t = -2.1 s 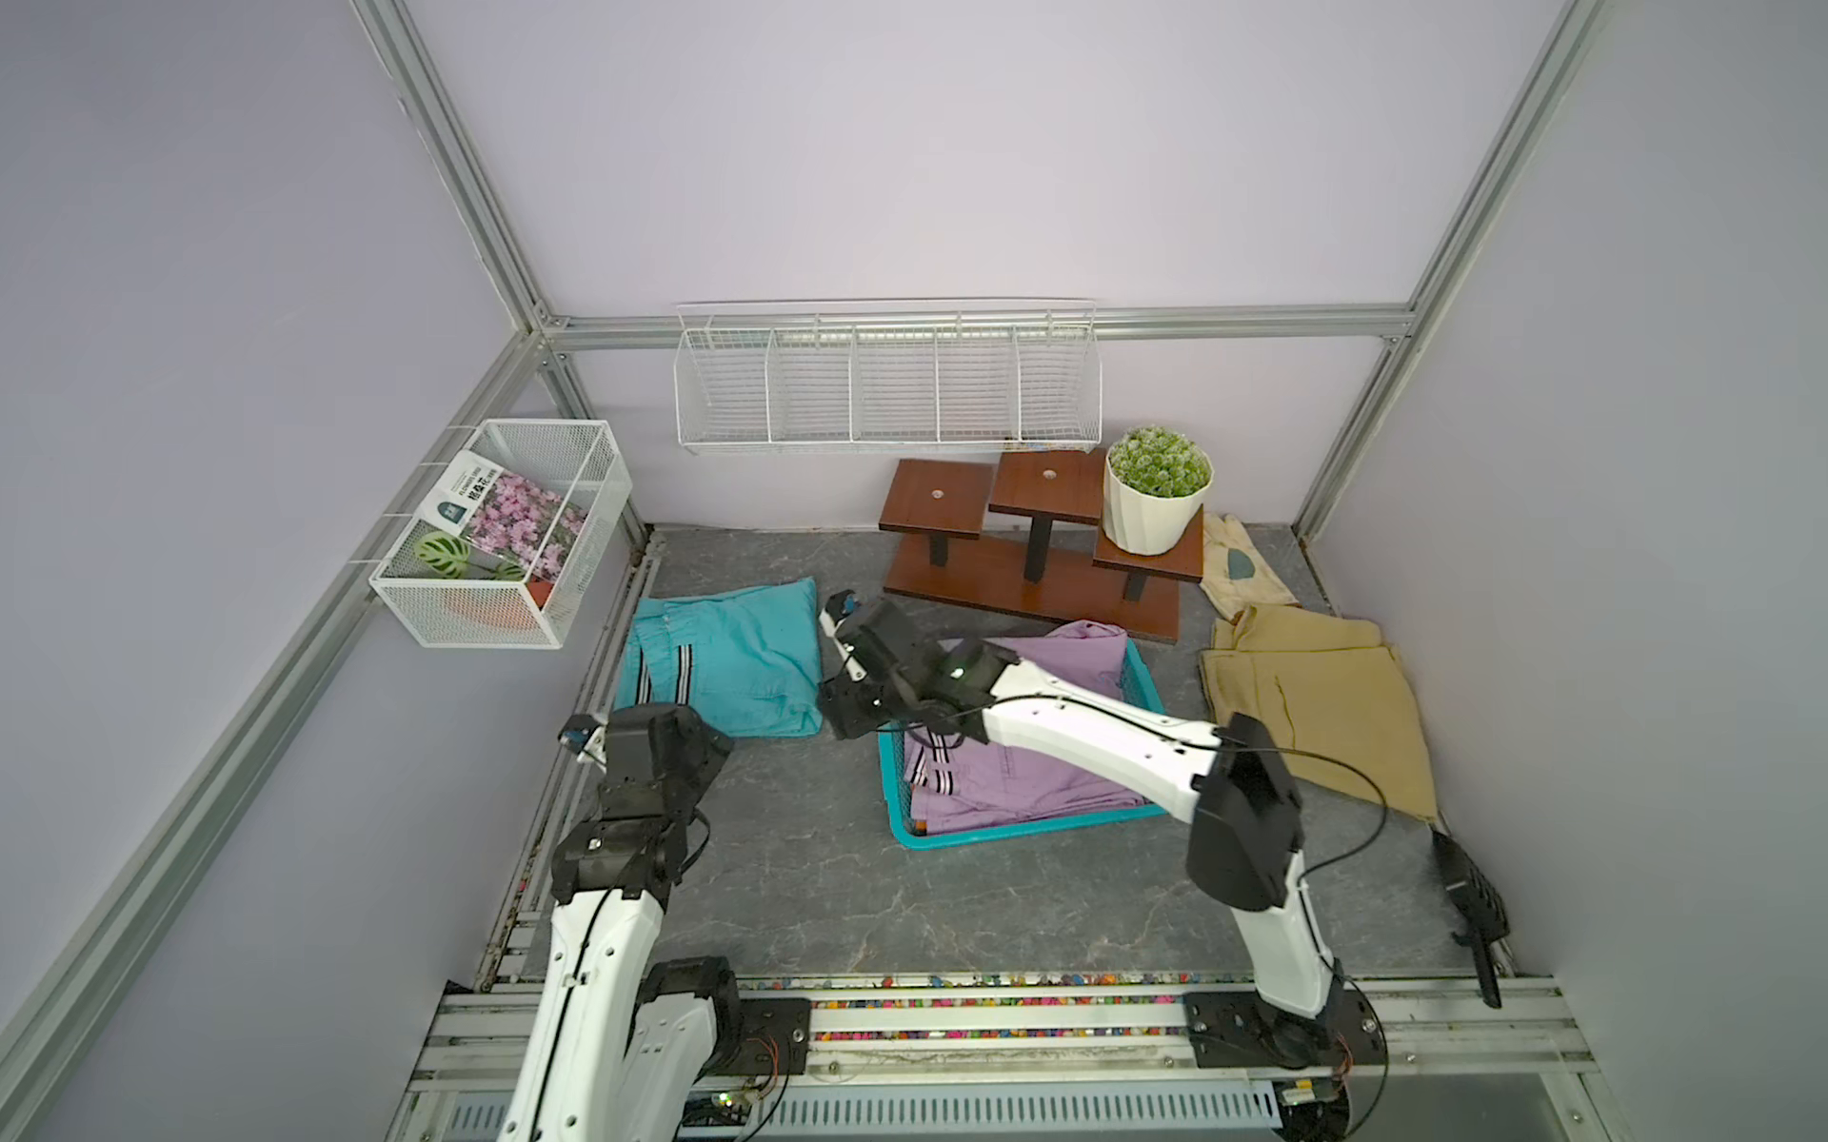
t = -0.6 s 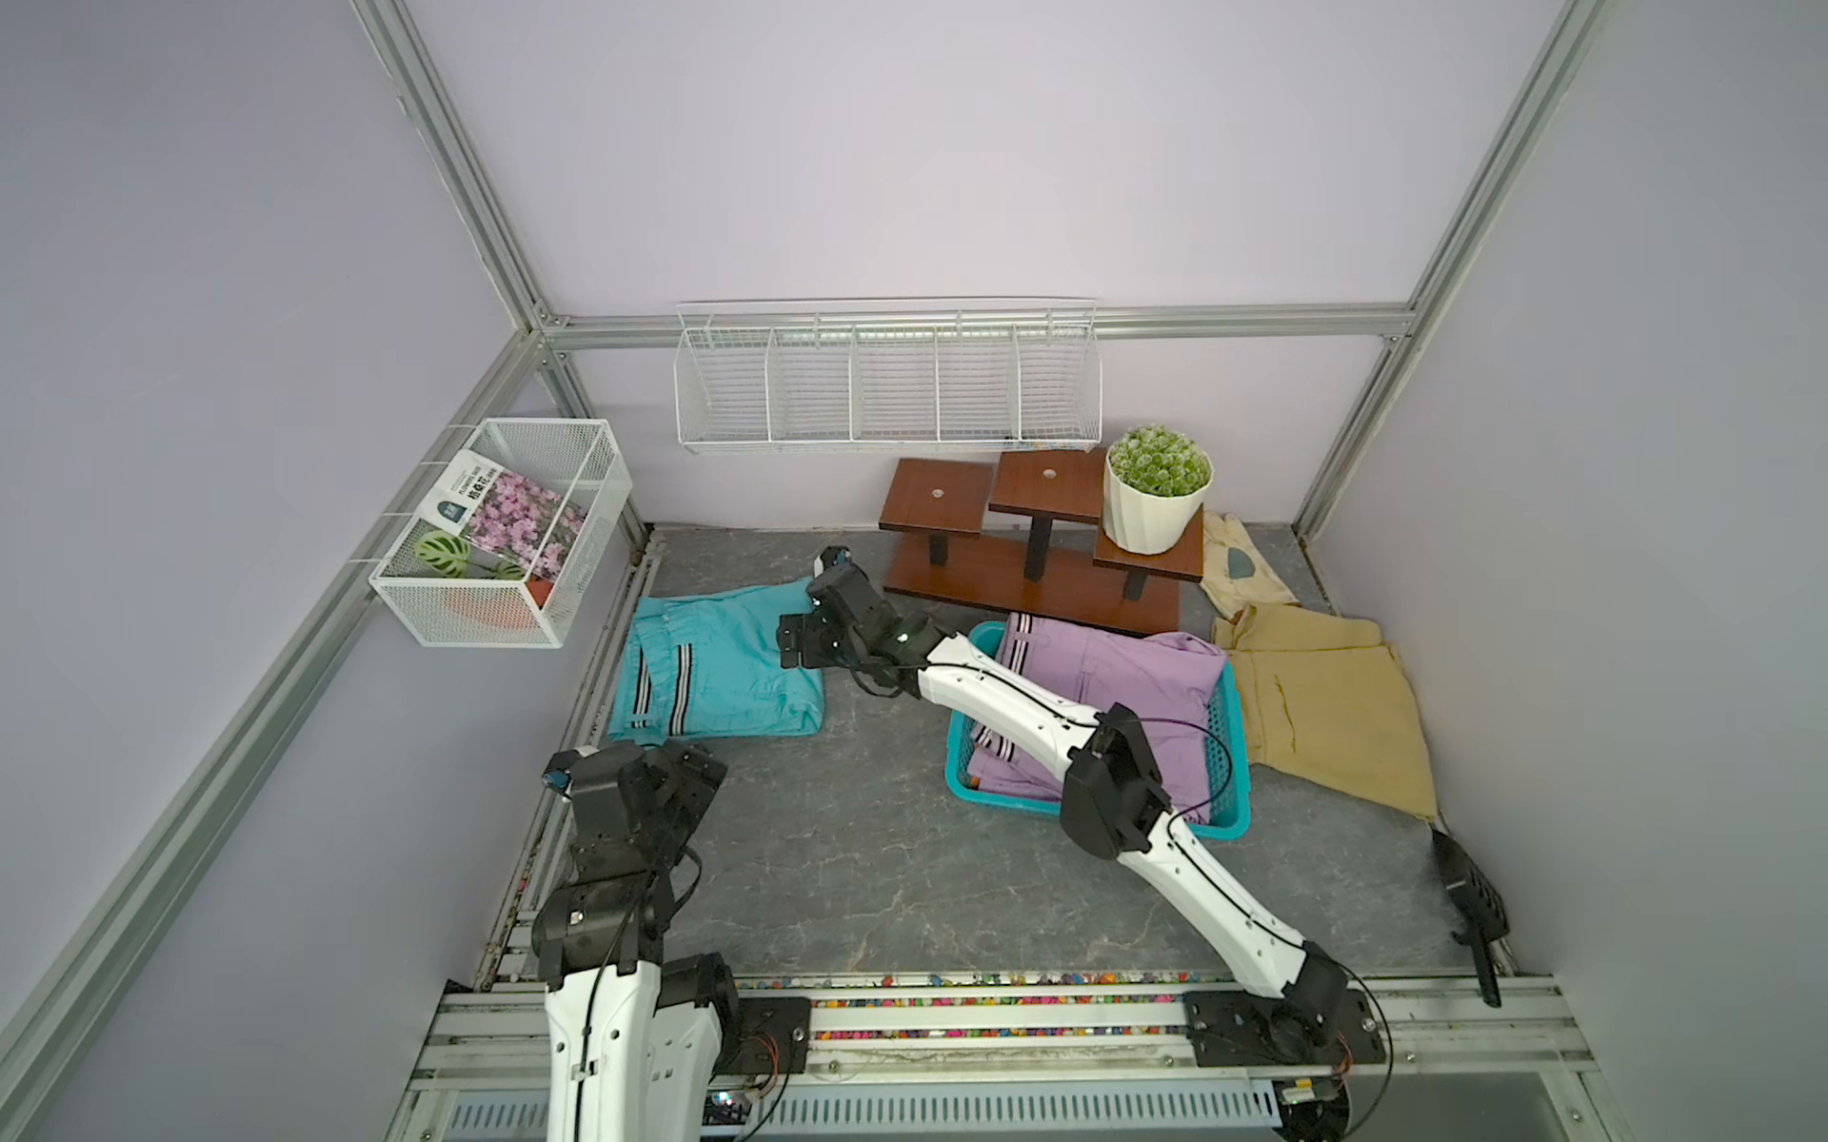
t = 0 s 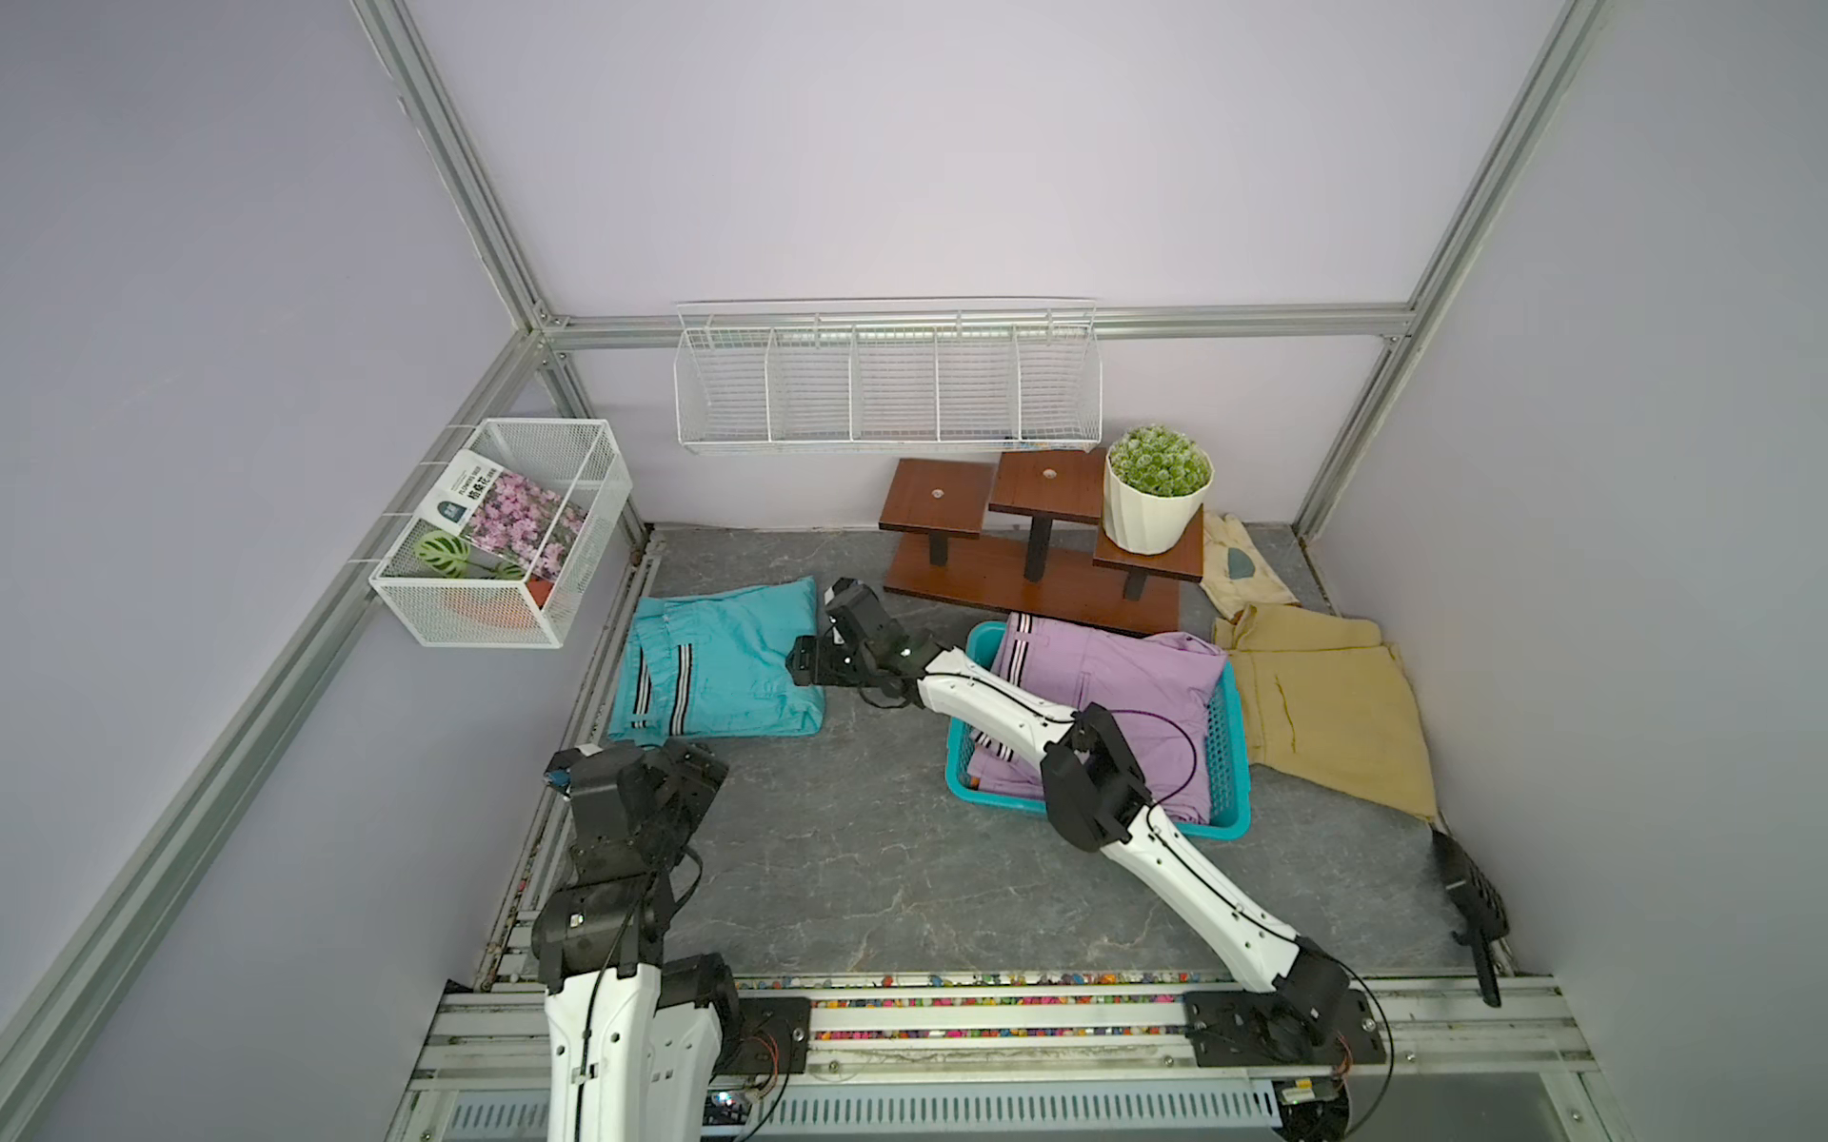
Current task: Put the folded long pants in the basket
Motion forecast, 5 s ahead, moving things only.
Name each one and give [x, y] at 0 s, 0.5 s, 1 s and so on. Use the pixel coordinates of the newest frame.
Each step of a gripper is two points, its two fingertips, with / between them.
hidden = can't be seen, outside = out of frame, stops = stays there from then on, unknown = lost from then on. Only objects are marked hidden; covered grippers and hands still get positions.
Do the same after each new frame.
teal plastic basket: [1097, 731] [1097, 731] [1100, 729] [1114, 724] [1134, 716] [1145, 710] stops
folded purple pants: [1097, 717] [1097, 717] [1100, 713] [1110, 708] [1127, 700] [1137, 693] stops
folded turquoise pants: [723, 660] [723, 660] [765, 711] [810, 774] [840, 802] [854, 796] [856, 791] [853, 787] [851, 785] [848, 783] [877, 758]
left gripper: [697, 745]/[726, 771] [697, 745]/[726, 771] [709, 733]/[738, 758] [721, 725]/[748, 749] [731, 732]/[753, 753] [741, 759]/[756, 780] [753, 771]/[764, 791] [761, 769]/[773, 787] [763, 774]/[771, 790] [766, 778]/[772, 791] [795, 756]/[800, 767]
right gripper: [797, 642]/[791, 677] [803, 665]/[800, 679] [840, 731]/[837, 745] [892, 794]/[891, 808] [938, 811]/[938, 826] [952, 801]/[952, 815] [951, 792]/[951, 807] [947, 787]/[947, 801] [945, 785]/[945, 799] [942, 783]/[942, 798] [975, 762]/[975, 776]

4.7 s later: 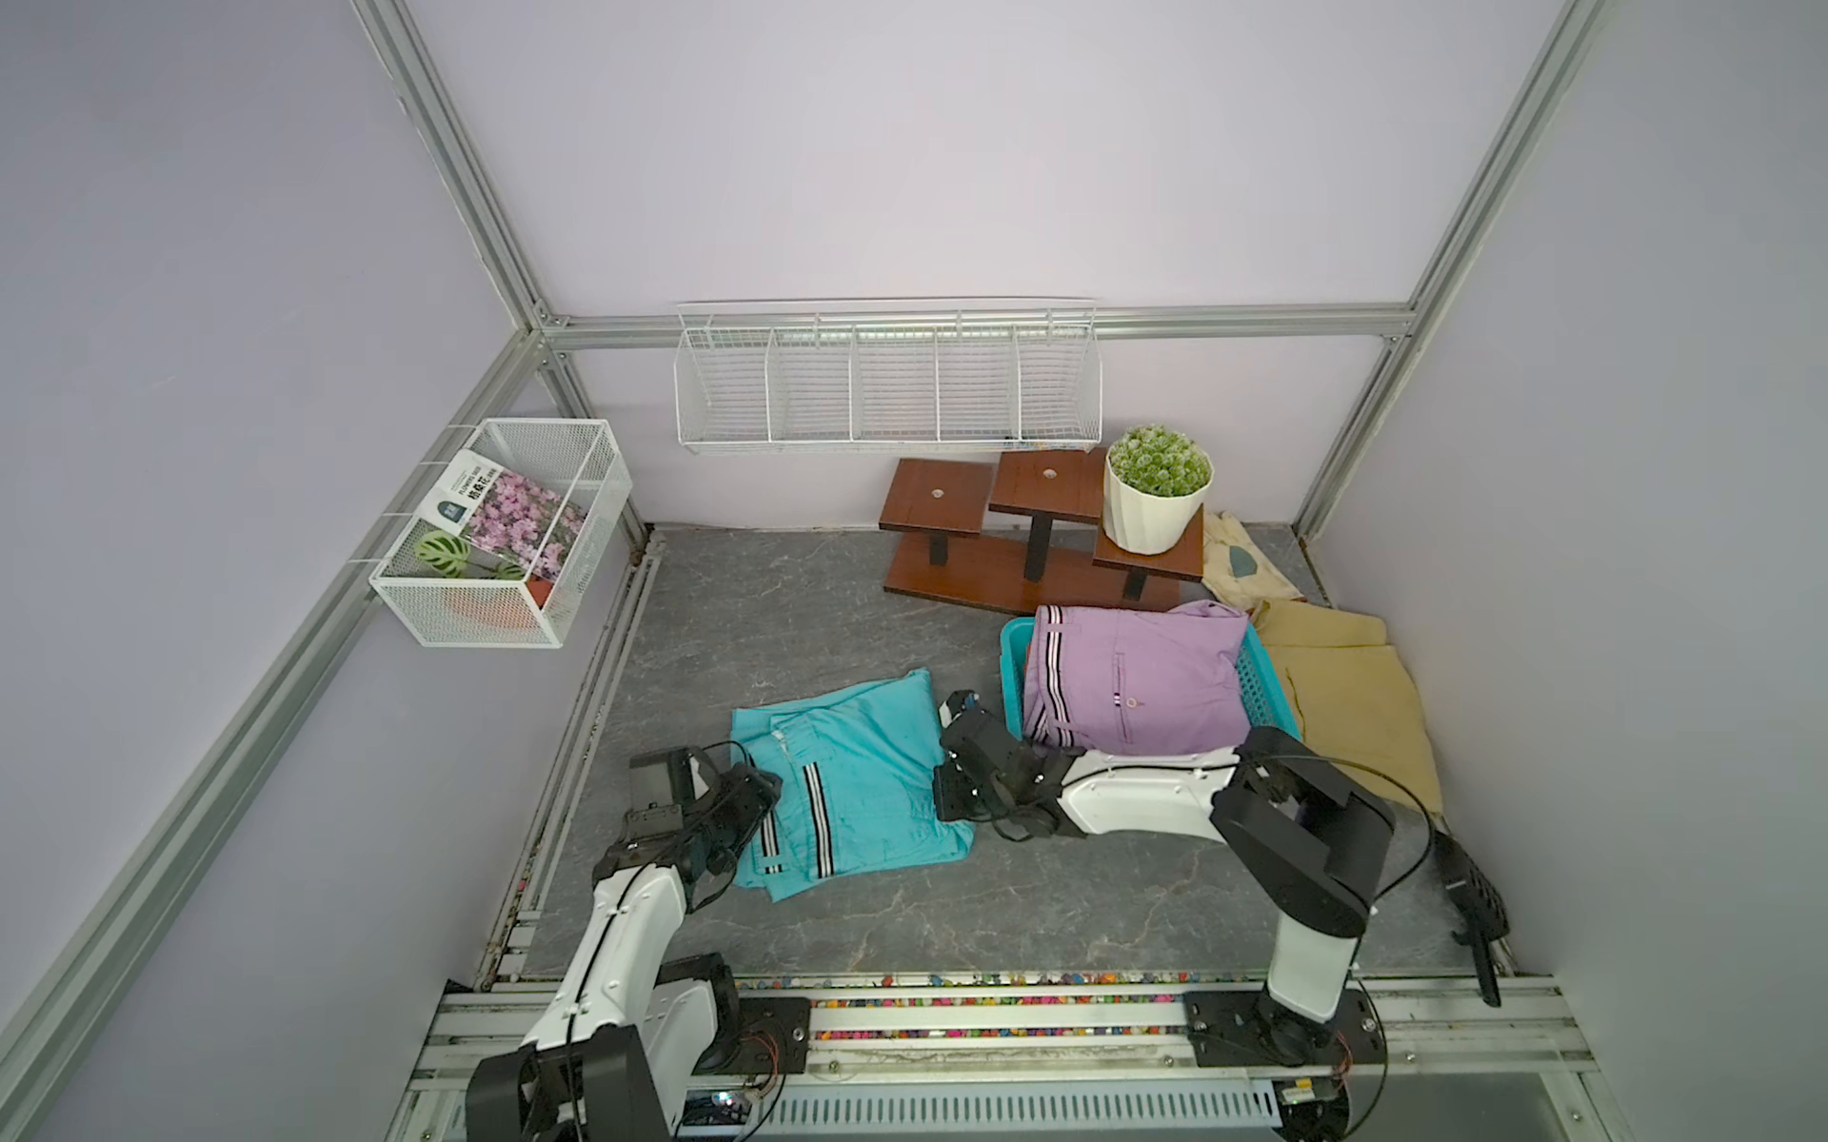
teal plastic basket: [1148, 708] [1148, 708] [1148, 708] [1149, 708] [1150, 708] [1152, 708] [1153, 708] [1142, 710] [1030, 709] [911, 717] [880, 734]
folded purple pants: [1140, 688] [1141, 691] [1142, 694] [1143, 697] [1144, 698] [1145, 699] [1145, 700] [1136, 702] [1027, 700] [908, 708] [877, 725]
folded turquoise pants: [845, 782] [898, 741] [951, 701] [1005, 669] [1061, 675] [1117, 681] [1161, 686] [1143, 695] [1023, 692] [903, 699] [871, 717]
left gripper: [768, 779]/[774, 791] [812, 740]/[818, 751] [856, 700]/[862, 711] [903, 668]/[908, 680] [962, 670]/[967, 682] [1021, 672]/[1025, 684] [1067, 675]/[1070, 686] [1051, 691]/[1054, 702] [923, 698]/[925, 710] [814, 708]/[817, 719] [794, 719]/[797, 731]
right gripper: [940, 782]/[940, 797] [998, 748]/[999, 762] [1056, 713]/[1058, 727] [1113, 686]/[1116, 700] [1166, 691]/[1169, 705] [1220, 696]/[1223, 710] [1260, 701]/[1263, 715] [1222, 719]/[1224, 733] [1097, 713]/[1098, 727] [971, 717]/[974, 731] [945, 731]/[948, 745]

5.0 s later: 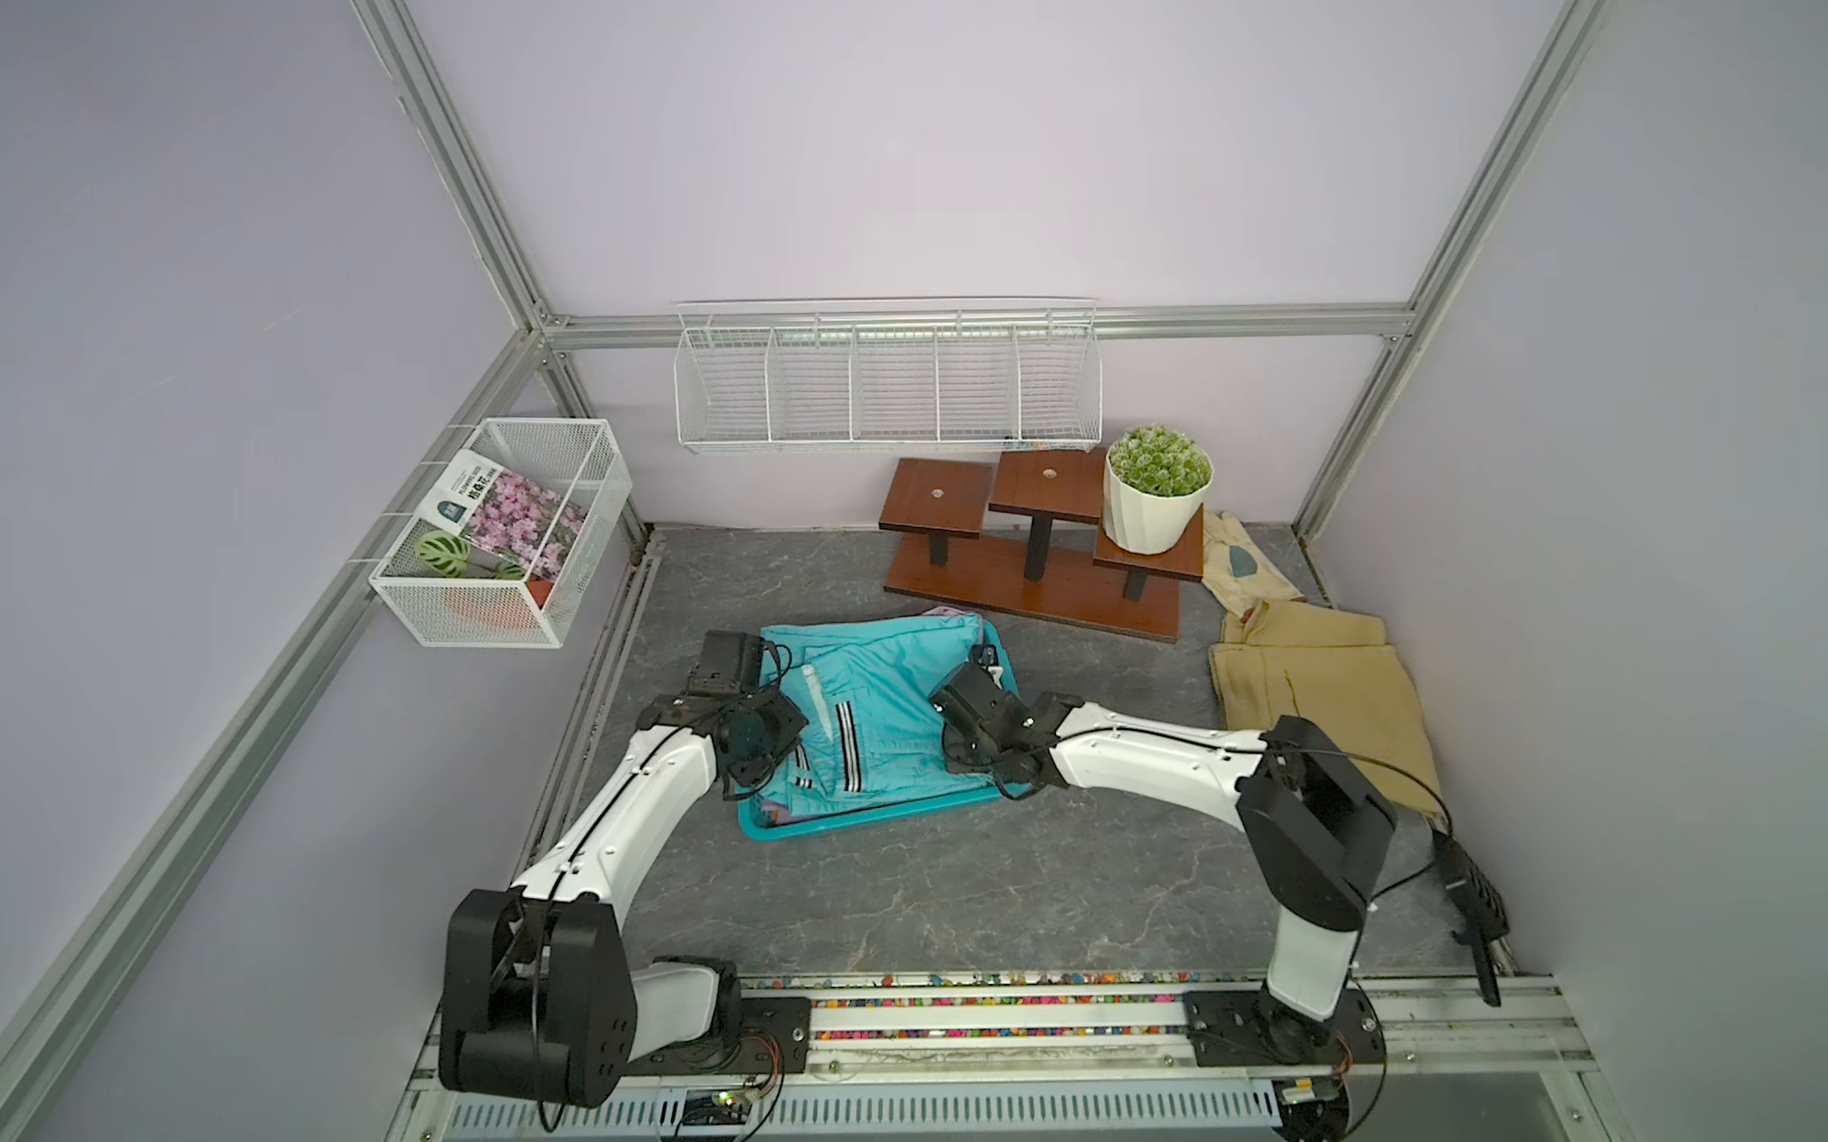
teal plastic basket: [880, 734] [888, 739] [888, 739] [888, 739] [888, 739] [888, 739] [888, 739] [863, 739] [838, 741] stops
folded purple pants: [877, 725] [885, 731] [885, 731] [885, 731] [885, 731] [885, 731] [885, 731] [863, 731] [840, 733] stops
folded turquoise pants: [871, 717] [883, 725] [883, 725] [883, 725] [883, 725] [883, 725] [883, 725] [868, 722] [844, 726] stops
folded khaki pants: [1322, 699] [1322, 699] [1322, 699] [1322, 699] [1322, 699] [1322, 699] [1325, 699] [1225, 725] stops
left gripper: [794, 719]/[797, 731] [757, 694]/[763, 728] [1040, 671]/[1043, 708] [1162, 640]/[1165, 671] [1212, 655]/[1215, 687] [1234, 677]/[1234, 708] [1242, 725]/[1240, 739] [1114, 722]/[1111, 734] [1108, 708]/[1105, 719] [1112, 690]/[1109, 703] [1118, 678]/[1114, 701]
right gripper: [945, 731]/[948, 745] [994, 691]/[1000, 734] [1200, 702]/[1191, 745] [1340, 748]/[1314, 791] [1351, 748]/[1325, 797] [1354, 751]/[1328, 802] [1351, 754]/[1325, 808] [1265, 728]/[1248, 774] [1298, 746]/[1273, 780] stops

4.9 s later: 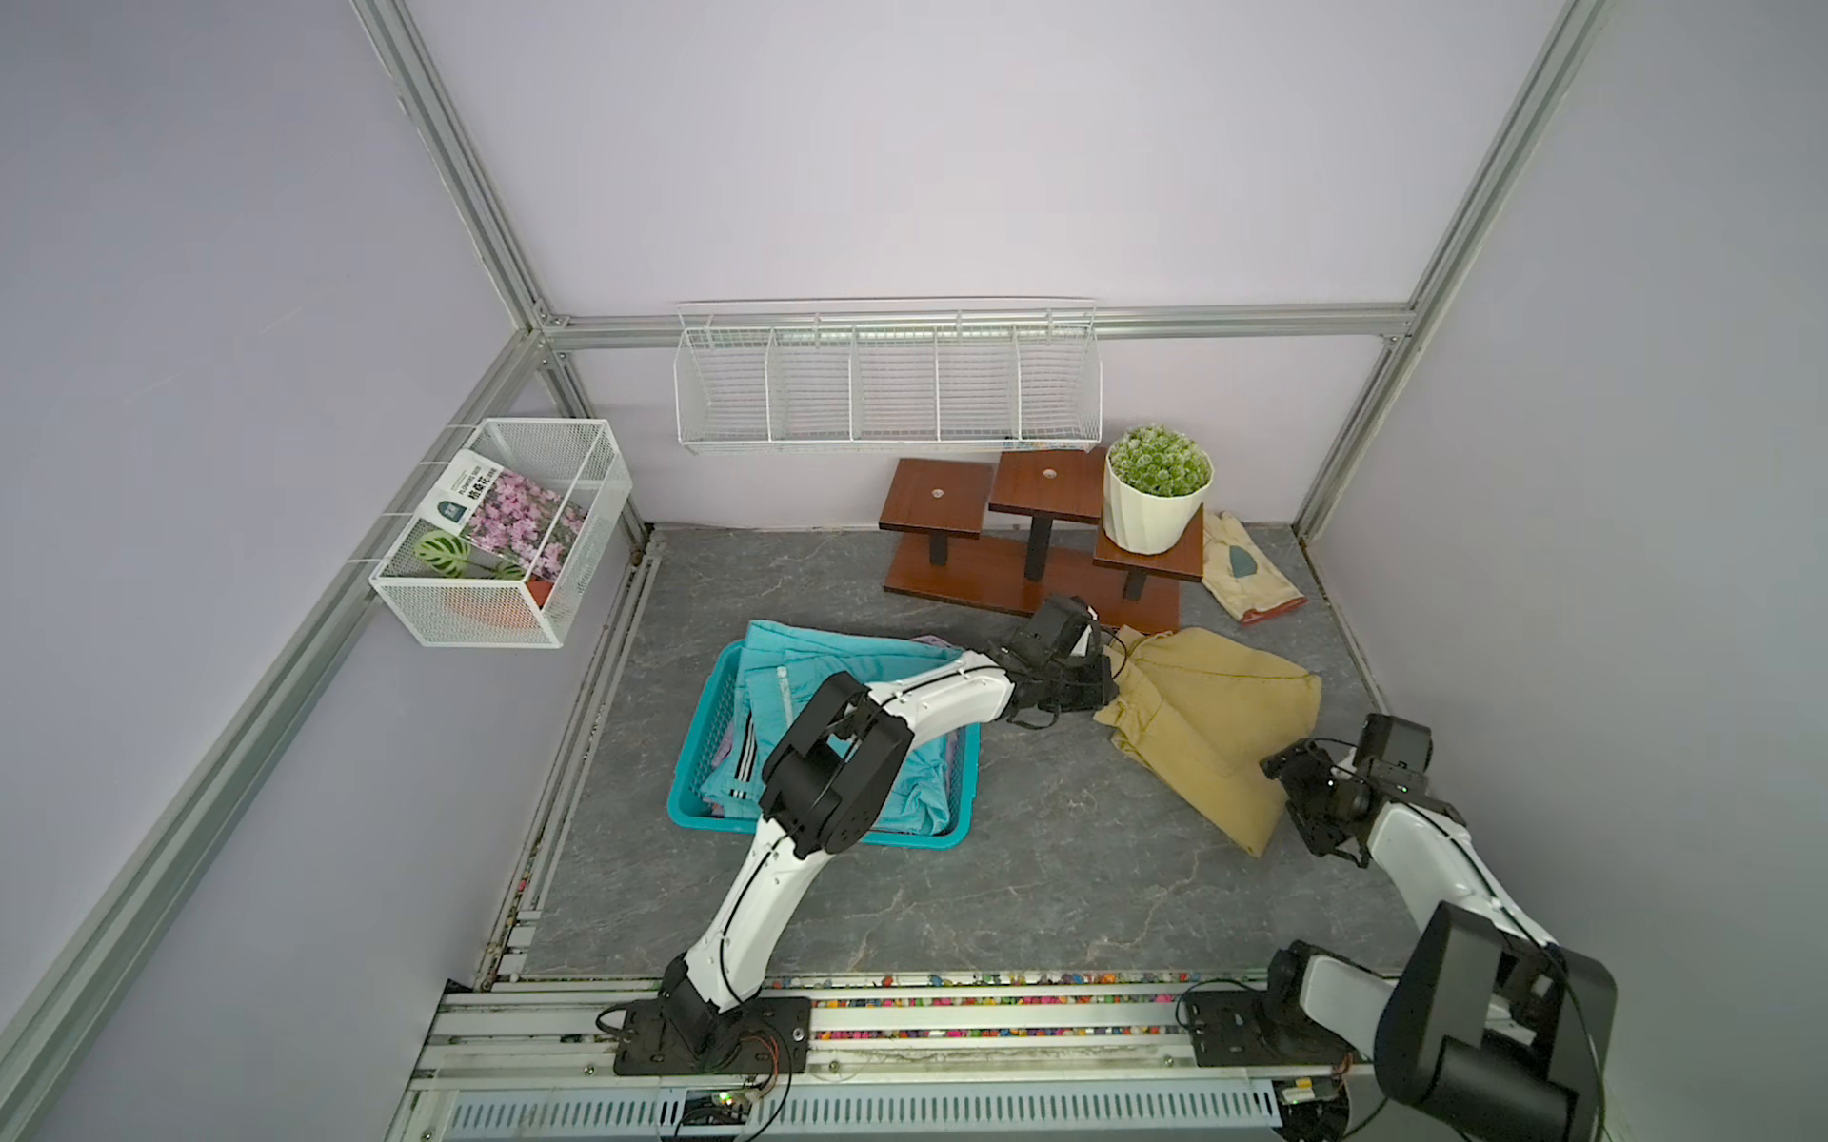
left gripper: [1114, 679]/[1111, 699] [1128, 673]/[1121, 704] [1104, 667]/[1098, 701] [1123, 650]/[1117, 682] [1129, 645]/[1123, 679] [1144, 657]/[1139, 684] [1154, 663]/[1146, 683] [1151, 671]/[1144, 686] [1149, 664]/[1142, 679] [1153, 652]/[1145, 666] [1169, 654]/[1162, 672]
right gripper: [1297, 745]/[1265, 768] [1307, 755]/[1284, 778] [1319, 773]/[1299, 796] [1320, 777]/[1298, 802] [1285, 758]/[1299, 798] [1274, 765]/[1288, 794] [1264, 766]/[1276, 786] [1258, 757]/[1268, 773] [1253, 734]/[1261, 747] [1244, 714]/[1249, 726] [1242, 772]/[1248, 785]

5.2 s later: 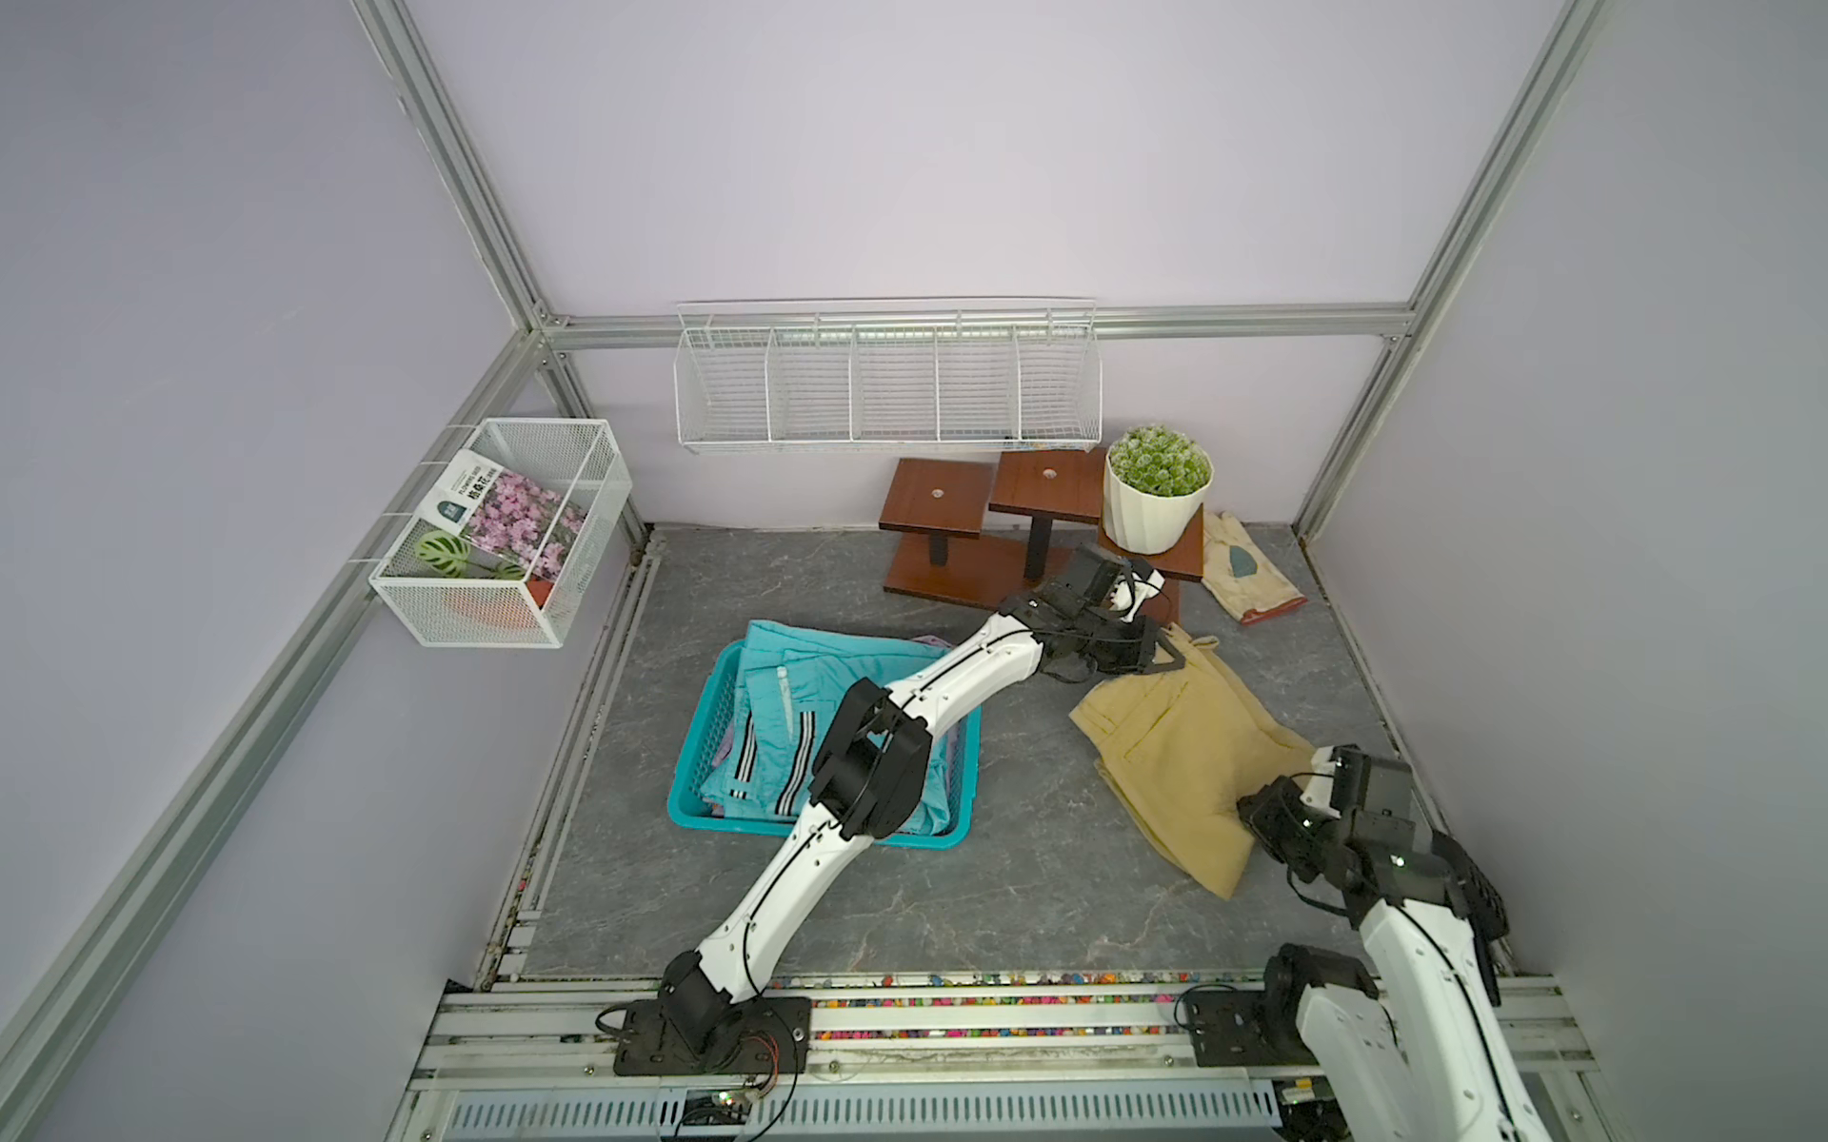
folded khaki pants: [1194, 757] [1201, 764] [1199, 774] [1197, 774] [1200, 777] [1200, 779] [1160, 727] [982, 700] [852, 704] [843, 711] [850, 723]
left gripper: [1180, 651]/[1174, 671] [1196, 659]/[1190, 680] [1176, 674]/[1172, 700] [1167, 686]/[1164, 717] [1172, 716]/[1168, 745] [1161, 744]/[1156, 760] [1115, 693]/[1109, 707] [936, 679]/[931, 695] [794, 690]/[789, 704] [783, 699]/[777, 714] [793, 715]/[786, 731]
right gripper: [1242, 802]/[1248, 817] [1242, 802]/[1248, 817] [1244, 801]/[1249, 815] [1245, 798]/[1251, 812] [1245, 790]/[1251, 804] [1243, 786]/[1248, 800] [1195, 716]/[1201, 730] [1022, 692]/[1028, 706] [904, 699]/[909, 713] [894, 708]/[900, 722] [907, 733]/[913, 747]

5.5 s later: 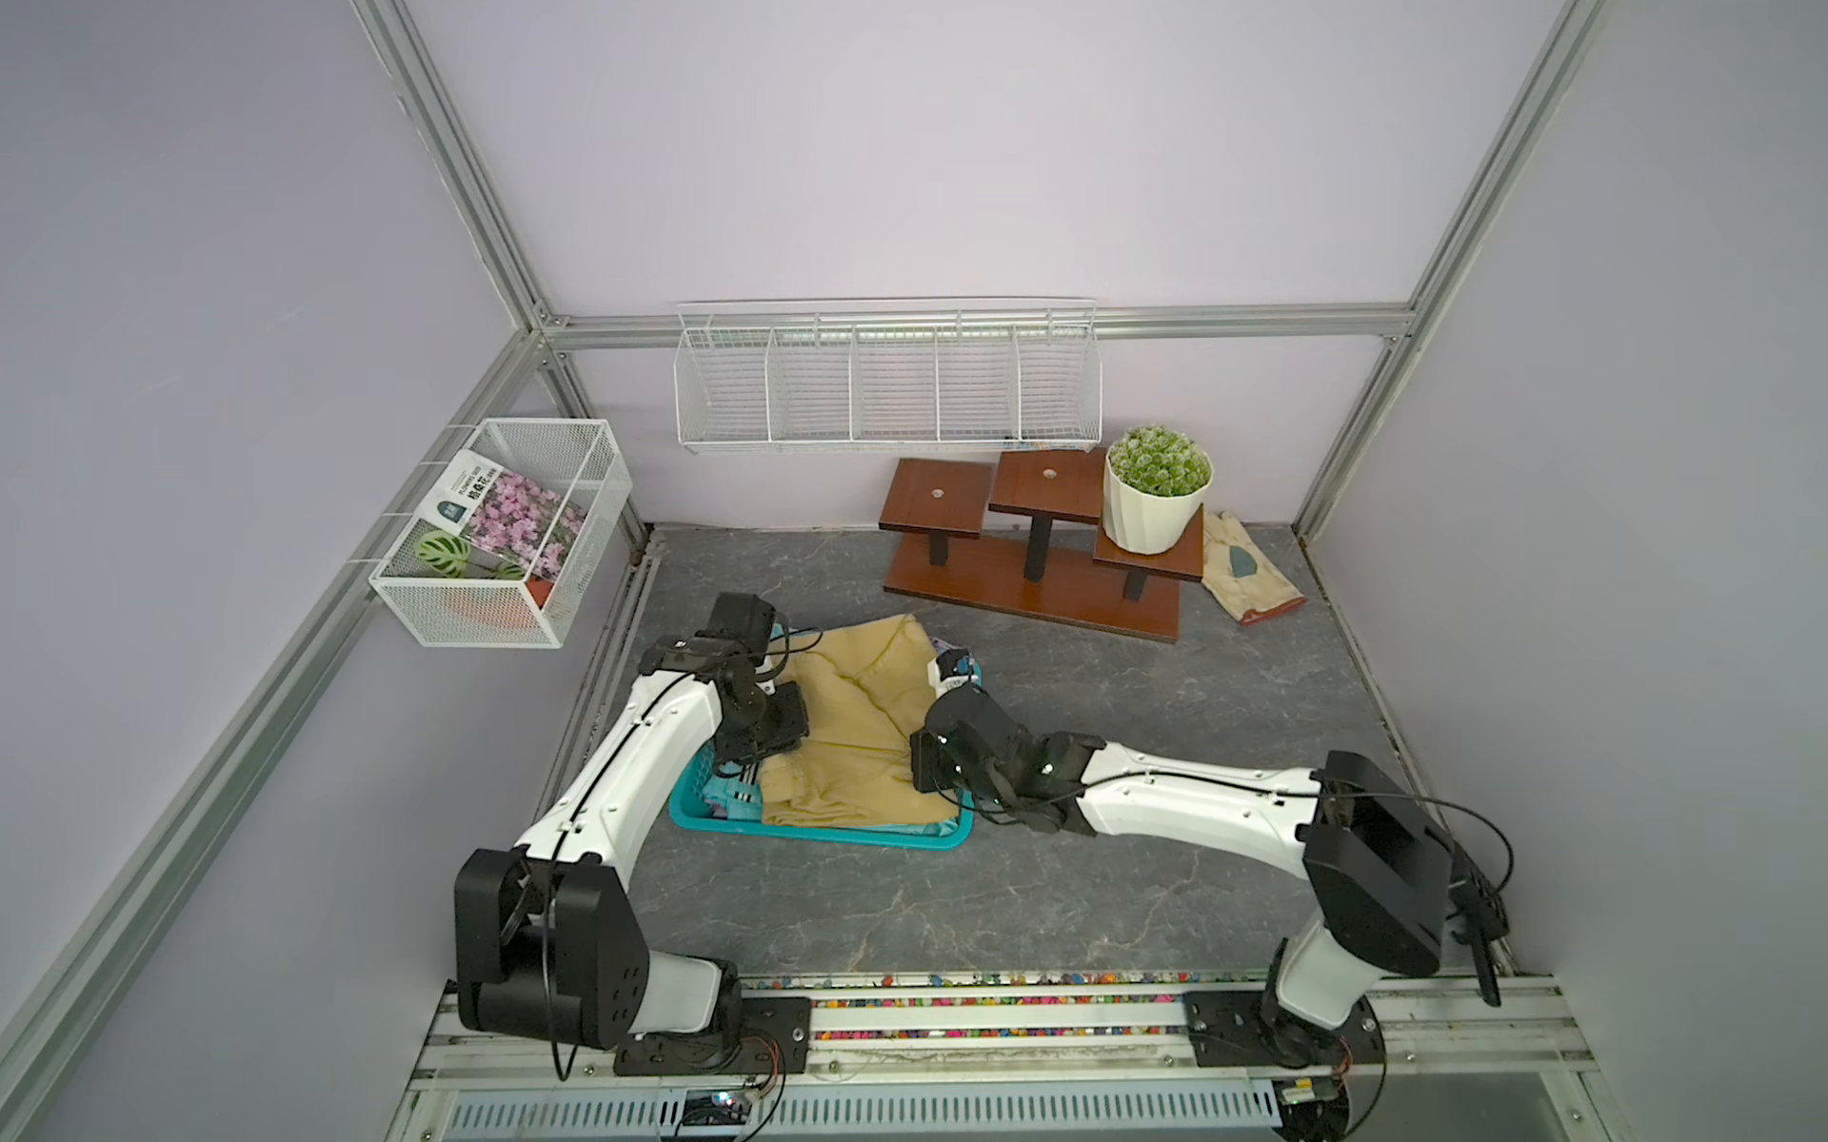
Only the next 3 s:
left gripper: [803, 725]/[794, 742] [748, 660]/[743, 694] [771, 622]/[766, 660] [794, 660]/[783, 682] [797, 671]/[785, 694] [677, 651]/[714, 714] [656, 726]/[709, 765]
right gripper: [914, 748]/[920, 762] [940, 742]/[945, 777] [923, 651]/[940, 705] [894, 679]/[900, 711] [923, 682]/[928, 714] [1045, 625]/[1051, 671] [1195, 697]/[1292, 714]

